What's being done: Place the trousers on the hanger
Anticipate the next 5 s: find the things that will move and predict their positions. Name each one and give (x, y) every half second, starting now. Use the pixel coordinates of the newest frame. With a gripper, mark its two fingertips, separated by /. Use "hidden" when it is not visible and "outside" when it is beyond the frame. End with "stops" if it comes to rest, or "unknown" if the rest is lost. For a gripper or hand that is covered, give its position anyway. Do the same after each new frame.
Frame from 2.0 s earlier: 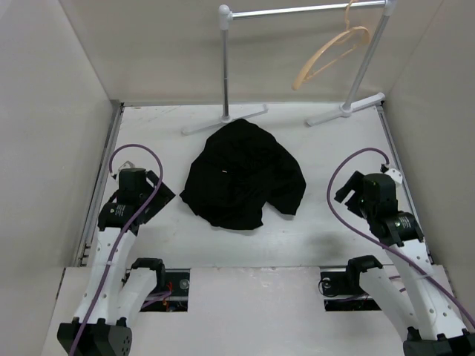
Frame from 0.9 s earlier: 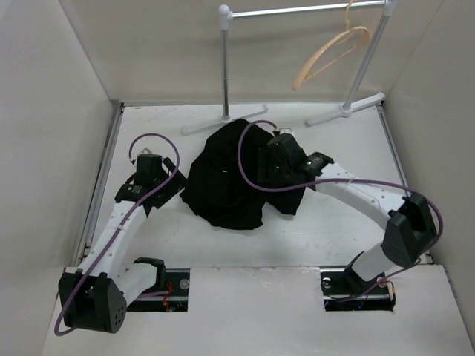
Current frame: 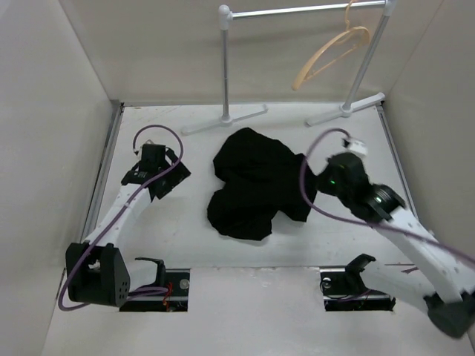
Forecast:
black trousers: (260, 184) (275, 196) (273, 197) (245, 177) (248, 193) (250, 196) (248, 161) (237, 166) (224, 199) stops
robot's left gripper: (171, 188)/(188, 174) (222, 174)/(241, 165) (248, 168)/(249, 167) (179, 93)/(181, 91) (165, 190)/(180, 177) (192, 208)/(195, 205) (135, 47)/(136, 45) (171, 144)/(172, 143) (173, 152)/(184, 144) (212, 178)/(227, 172) (225, 194)/(243, 187)
robot's right gripper: (315, 178)/(315, 178) (340, 205)/(340, 205) (327, 205)/(327, 205) (324, 180)/(324, 180) (335, 216)/(335, 216) (330, 203)/(330, 203) (359, 145)/(359, 145) (334, 226)/(334, 226) (319, 219)/(336, 222) (278, 181)/(293, 185) (267, 206)/(267, 206)

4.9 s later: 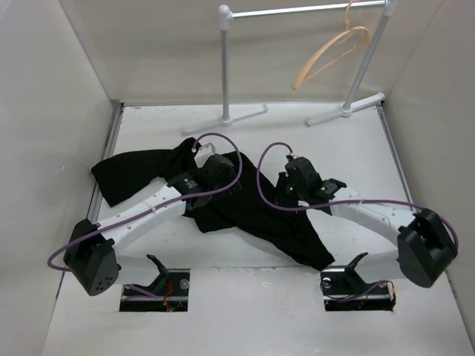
black trousers: (224, 199) (222, 199) (216, 203) (210, 207) (215, 202) (227, 192) (240, 183) (268, 180) (266, 187) stops
robot's left gripper: (220, 192)/(238, 185) (243, 201)/(245, 200) (206, 230)/(208, 229) (206, 227)/(208, 225) (209, 209)/(212, 208) (200, 173)/(214, 165) (187, 217)/(193, 213) (161, 185)/(163, 184) (147, 222)/(149, 219) (154, 185)/(160, 177) (176, 188)/(182, 182)
robot's right gripper: (268, 201)/(268, 201) (283, 196)/(291, 199) (278, 200)/(290, 203) (263, 217)/(276, 219) (265, 207)/(265, 207) (324, 144)/(324, 144) (338, 136)/(338, 136) (382, 126)/(382, 126) (380, 133)/(380, 134) (344, 144)/(344, 144) (314, 203)/(325, 212)

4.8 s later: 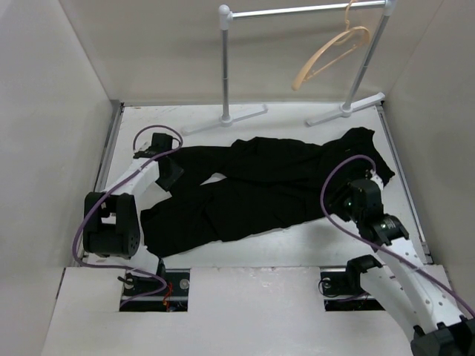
black trousers: (266, 188) (266, 188) (266, 188) (262, 191) (261, 193) (260, 195) (257, 195) (254, 195) (254, 192) (253, 186) (252, 185)
robot's left gripper: (173, 186)/(180, 179) (169, 195)/(177, 186) (171, 181)/(173, 179) (157, 150)/(158, 148) (135, 142)/(138, 136) (145, 180)/(151, 167) (135, 185)/(136, 182) (135, 169)/(140, 156) (150, 198)/(157, 186) (145, 166)/(147, 163) (135, 185)/(141, 173)
robot's right gripper: (322, 196)/(331, 204) (304, 213)/(316, 221) (291, 217)/(304, 224) (294, 221)/(294, 221) (296, 232)/(307, 236) (295, 196)/(303, 199) (312, 173)/(323, 182) (356, 131)/(366, 142) (348, 138)/(354, 144) (361, 141)/(361, 141) (353, 122)/(362, 137)

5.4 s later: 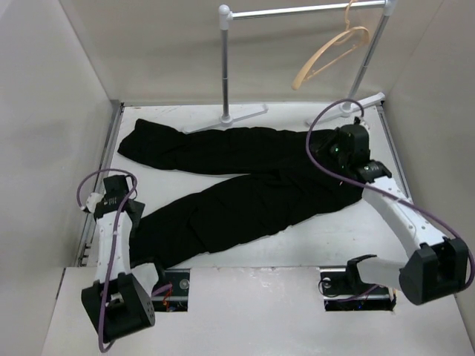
black trousers: (252, 185) (249, 182) (246, 180) (244, 178) (242, 177) (243, 171) (245, 161) (246, 153) stops
robot's left gripper: (132, 229)/(138, 215) (130, 221)/(131, 219) (122, 188)/(127, 178) (126, 228)/(130, 216) (133, 235)/(134, 230) (118, 217)/(118, 216) (112, 160)/(112, 158) (136, 105)/(137, 103) (129, 145)/(136, 133) (137, 159)/(141, 145) (137, 155)/(139, 149)
robot's right gripper: (311, 145)/(314, 148) (307, 184)/(320, 192) (347, 193)/(355, 204) (350, 191)/(357, 202) (347, 193)/(348, 194) (355, 203)/(355, 203) (360, 178)/(360, 178) (356, 137)/(357, 138) (352, 132)/(357, 140) (335, 170)/(345, 184) (341, 174)/(351, 191)

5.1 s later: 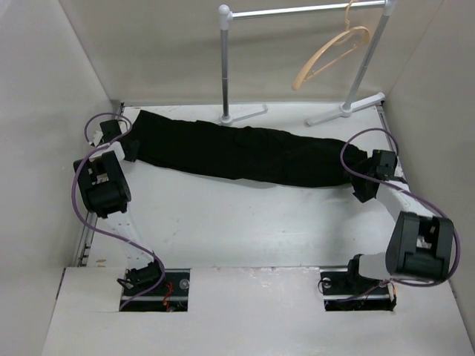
black trousers: (245, 152) (245, 162) (244, 178) (243, 187) (243, 187) (243, 188) (273, 185) (292, 186) (260, 186) (236, 186) (236, 186)
robot's left gripper: (137, 154)/(139, 150) (135, 169)/(136, 167) (122, 208)/(127, 196) (133, 176)/(138, 164) (123, 192)/(127, 181) (123, 184)/(126, 172) (162, 171)/(169, 160) (185, 161)/(195, 150) (142, 170)/(150, 157) (140, 171)/(148, 157) (193, 174)/(203, 166)
robot's right gripper: (345, 176)/(354, 192) (359, 182)/(359, 182) (361, 198)/(362, 202) (357, 186)/(364, 206) (368, 187)/(374, 209) (365, 191)/(366, 197) (401, 146)/(402, 147) (360, 129)/(361, 130) (241, 130)/(244, 131) (189, 167)/(207, 169) (285, 190)/(298, 195)

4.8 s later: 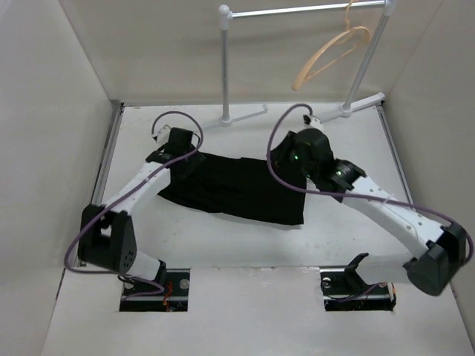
black trousers: (236, 186) (236, 186) (238, 187) (235, 188) (226, 188) (222, 188) stops
wooden hanger: (333, 49) (333, 49) (333, 49) (333, 49) (333, 49) (333, 49) (333, 49) (334, 46) (334, 42) (331, 60) (326, 104)
robot's left gripper: (189, 169)/(199, 160) (183, 173)/(192, 165) (168, 177)/(178, 168) (206, 173)/(214, 167) (183, 181)/(192, 173) (193, 160)/(201, 154) (211, 179)/(217, 176) (214, 181)/(220, 179) (213, 182)/(220, 178) (216, 166)/(229, 160) (262, 128)/(276, 124)
robot's right gripper: (267, 155)/(270, 156) (296, 210)/(307, 216) (303, 214)/(305, 215) (297, 198)/(299, 199) (293, 213)/(296, 214) (310, 118)/(311, 118) (311, 54)/(321, 63) (309, 54)/(310, 55) (309, 55)/(309, 56) (307, 81)/(308, 82) (301, 137)/(302, 137)

